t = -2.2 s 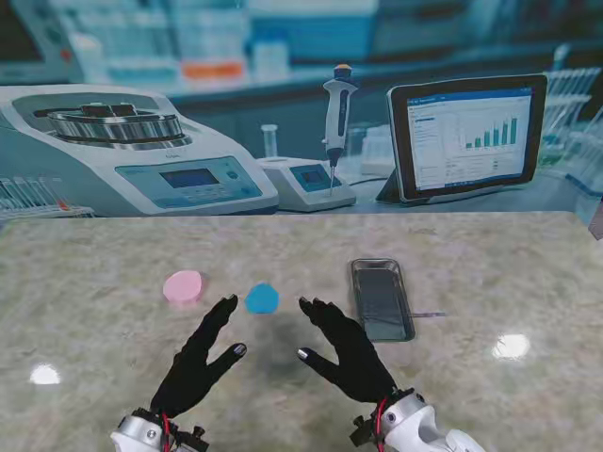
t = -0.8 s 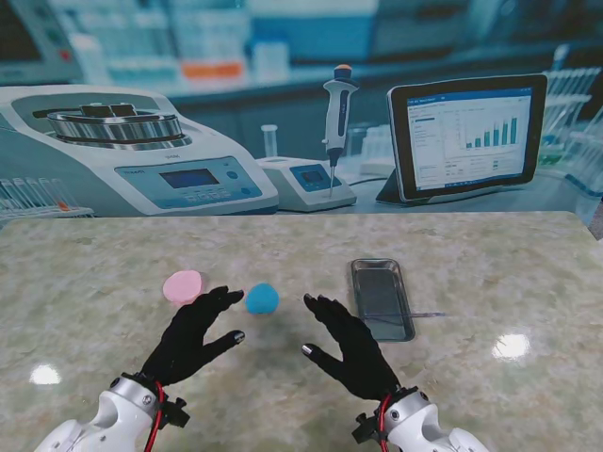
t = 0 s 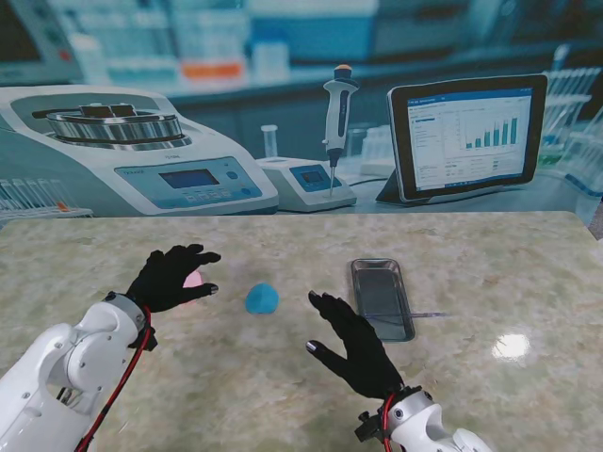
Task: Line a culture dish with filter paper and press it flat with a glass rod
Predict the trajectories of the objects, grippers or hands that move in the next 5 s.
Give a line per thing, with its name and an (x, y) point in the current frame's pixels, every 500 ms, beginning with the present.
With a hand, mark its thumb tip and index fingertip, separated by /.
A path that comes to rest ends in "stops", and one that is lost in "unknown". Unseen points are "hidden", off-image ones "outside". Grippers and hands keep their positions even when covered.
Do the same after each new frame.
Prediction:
left hand: (216, 288)/(220, 257) (210, 278)/(212, 252) (208, 281)/(212, 254) (206, 287)/(210, 259) (202, 296)/(205, 266) (198, 302)/(202, 268) (195, 302)/(200, 270) (194, 302)/(202, 269) stops

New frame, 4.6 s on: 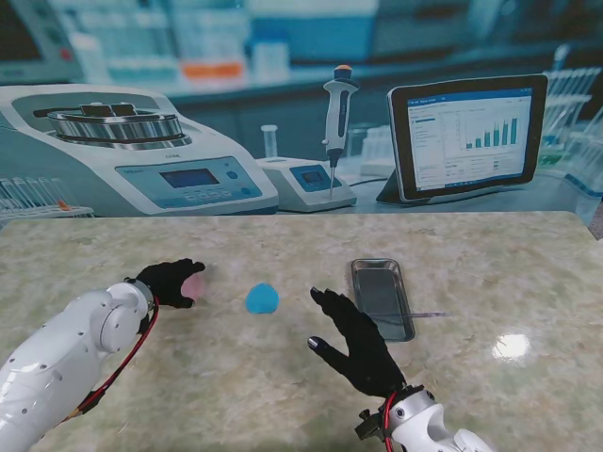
pink culture dish lid: (186, 286) (184, 283) (179, 283) (174, 297) (178, 331) (181, 354) (184, 362) (185, 366) stops
left hand: (192, 303)/(204, 267) (191, 300)/(203, 264) (188, 301)/(201, 263) (183, 316)/(200, 277) (185, 351)/(208, 311) (187, 376)/(214, 334) (189, 385)/(216, 343) (189, 389)/(217, 347) (191, 392)/(217, 346) (199, 382)/(222, 334) (210, 362)/(229, 314)

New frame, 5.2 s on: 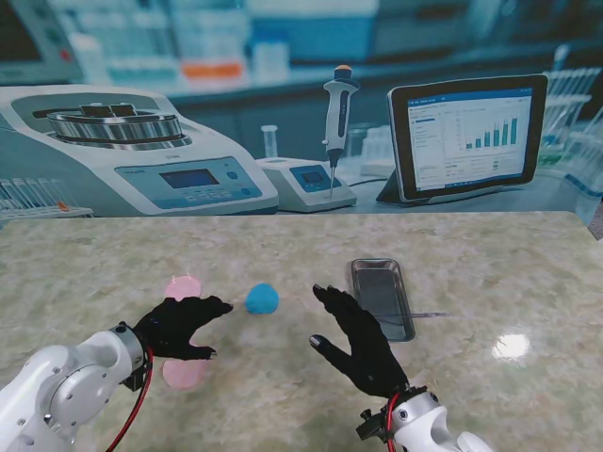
left hand: (215, 354)/(232, 307) (237, 329)/(253, 292) (251, 315)/(261, 281) (251, 321)/(263, 281) (253, 324)/(263, 282) (254, 322)/(262, 280) (257, 321)/(265, 279) (260, 319)/(266, 280) (261, 320)/(267, 283) (259, 315)/(265, 283) (258, 310)/(262, 287)

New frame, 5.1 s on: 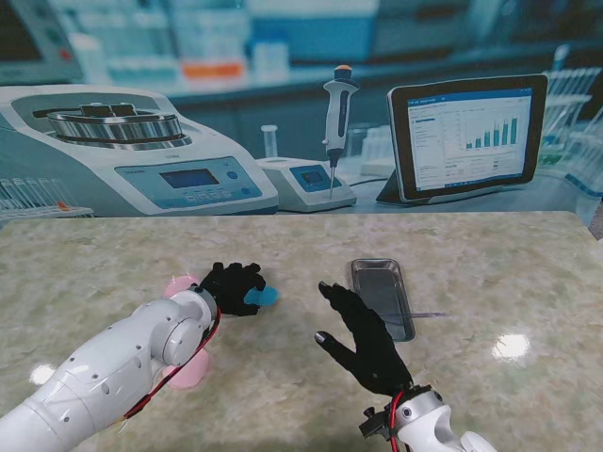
blue round filter paper: (261, 296) (260, 293) (258, 291) (256, 289) (254, 287) (229, 283) (197, 279) (178, 279) (177, 280) (180, 279) (183, 279)
left hand: (258, 309)/(261, 287) (256, 305)/(256, 290) (254, 300)/(253, 290) (252, 292)/(251, 286) (249, 282)/(248, 277) (223, 277)/(221, 273) (189, 274)/(187, 270) (170, 275)/(167, 271) (169, 276)/(166, 272) (173, 275)/(170, 271) (175, 276)/(172, 272)

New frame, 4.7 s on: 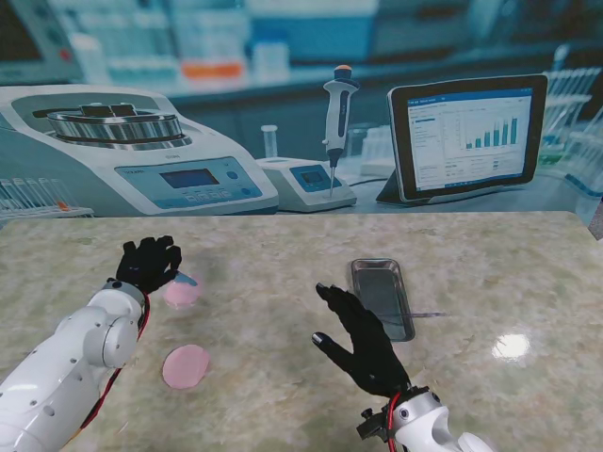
left hand: (175, 274)/(172, 270) (175, 278)/(172, 274) (174, 282)/(173, 277) (170, 290)/(174, 275) (174, 292)/(180, 267) (188, 300)/(192, 267) (204, 315)/(207, 279) (214, 333)/(217, 293) (222, 349)/(224, 305) stops
right hand: (314, 336)/(318, 285) (313, 336)/(318, 286) (313, 336)/(318, 286) (312, 336)/(317, 285) (312, 336)/(317, 285) (315, 333)/(317, 283) (328, 324)/(325, 279) (348, 313)/(343, 276) (367, 308)/(360, 277) (386, 308)/(380, 281) (403, 310)/(399, 286)

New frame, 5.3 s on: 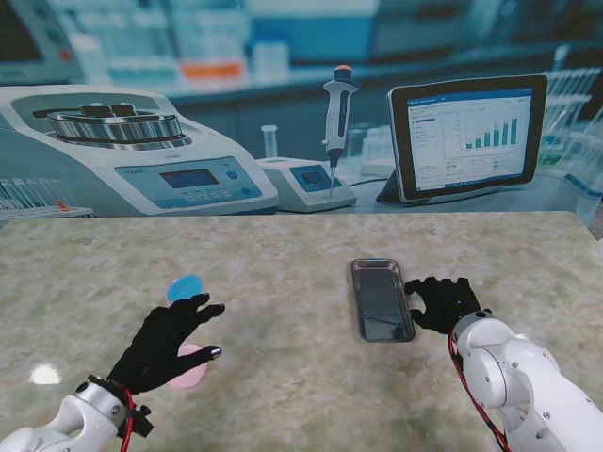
thin glass rod: (405, 315) (405, 315) (405, 315) (405, 315) (405, 315) (405, 315) (405, 315) (407, 310) (408, 305) (405, 299) (394, 298)
right hand: (411, 314)/(407, 288) (414, 317)/(415, 298) (416, 321)/(416, 302) (417, 323)/(417, 308) (418, 322)/(418, 310) (418, 320)/(418, 310) (418, 317)/(418, 311) (418, 313)/(419, 306) (418, 309)/(420, 302) (417, 303)/(420, 298) (409, 303)/(411, 297)

